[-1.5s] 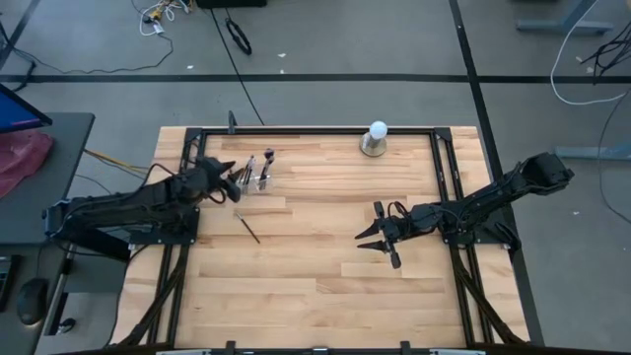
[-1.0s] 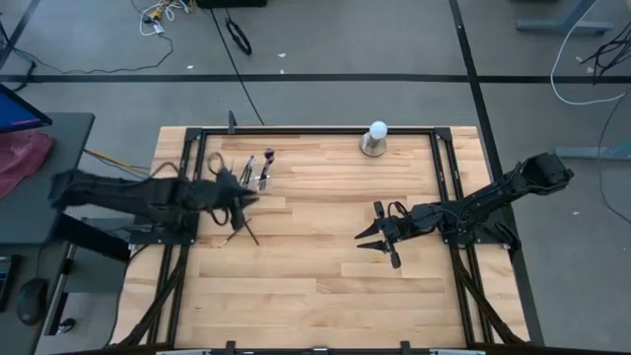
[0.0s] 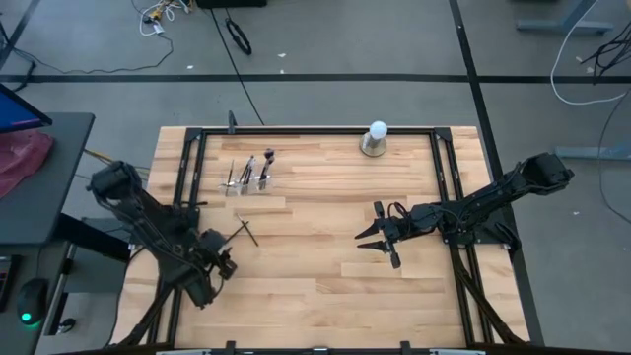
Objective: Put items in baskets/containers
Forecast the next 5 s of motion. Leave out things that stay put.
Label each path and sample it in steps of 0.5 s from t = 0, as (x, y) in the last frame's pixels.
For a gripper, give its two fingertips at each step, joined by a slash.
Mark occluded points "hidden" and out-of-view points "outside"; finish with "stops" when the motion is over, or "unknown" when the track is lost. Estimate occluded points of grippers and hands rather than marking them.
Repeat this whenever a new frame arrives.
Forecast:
thin black makeup brush with pink tip: (246, 230) (245, 229) (245, 229) (270, 229) (295, 229) (313, 229) (318, 229) stops
thin black makeup brush: (233, 235) (229, 237) (226, 240) hidden hidden (234, 179) (233, 181) (232, 182) (232, 183) hidden (232, 183)
robot's left gripper: (222, 240)/(231, 249) (224, 236)/(231, 243) (221, 247)/(222, 247) (217, 241)/(217, 241) (232, 198)/(232, 198) (224, 180)/(224, 180) (218, 193)/(219, 193) (221, 185)/(227, 186) (222, 159)/(240, 160) (285, 162)/(297, 172) (316, 228)/(325, 240)
robot's right gripper: (357, 247)/(355, 239) (357, 247)/(355, 239) (357, 246)/(355, 239) (357, 247)/(355, 239) (358, 249)/(356, 242) (359, 251)/(357, 244) (360, 253)/(357, 246) (360, 253)/(357, 246) (360, 253)/(357, 246) (362, 254)/(360, 247) (374, 256)/(371, 249)

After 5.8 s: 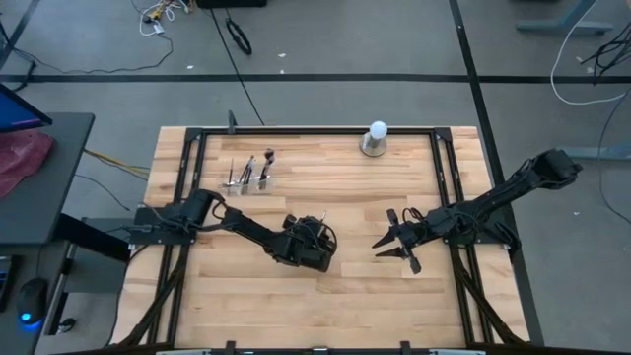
thin black makeup brush with pink tip: (318, 229) (319, 230) (319, 237) (318, 247) (328, 242) (336, 242) (344, 244) (351, 241) (352, 242) (330, 252) (295, 235)
robot's left gripper: (315, 219)/(326, 226) (314, 232)/(319, 235) (313, 238)/(314, 239) (317, 247)/(317, 247) (329, 240)/(329, 241) (349, 241)/(350, 242) (350, 241)/(351, 242) (350, 242)/(351, 243) (352, 230)/(358, 245) (354, 238)/(355, 239) (308, 203)/(309, 204)
robot's right gripper: (375, 256)/(372, 249) (377, 259)/(374, 252) (385, 269)/(381, 262) (387, 270)/(383, 263) (382, 263)/(379, 256) (364, 253)/(361, 240) (357, 242)/(356, 233) (354, 243)/(354, 242) (353, 241)/(353, 240) (354, 242)/(353, 238) (370, 237)/(369, 226)

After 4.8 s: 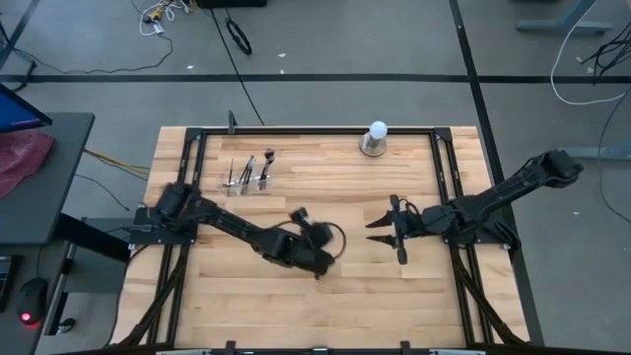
thin black makeup brush with pink tip: (317, 258) (250, 192) (235, 174) hidden hidden (231, 177) stops
robot's left gripper: (329, 226)/(329, 227) (266, 166)/(267, 167) (248, 159)/(250, 160) (258, 159)/(268, 166) (250, 170)/(250, 170) (246, 185)/(246, 185) (243, 195)/(243, 195) (246, 204)/(246, 204) (247, 212)/(247, 212) stops
robot's right gripper: (366, 238)/(365, 228) (370, 237)/(368, 226) (368, 238)/(367, 226) (375, 235)/(373, 223) (382, 202)/(381, 199) (394, 190)/(394, 189) (394, 192)/(394, 192) (393, 191)/(393, 191) (393, 191)/(393, 191) (394, 194)/(394, 194) (394, 208)/(394, 207)

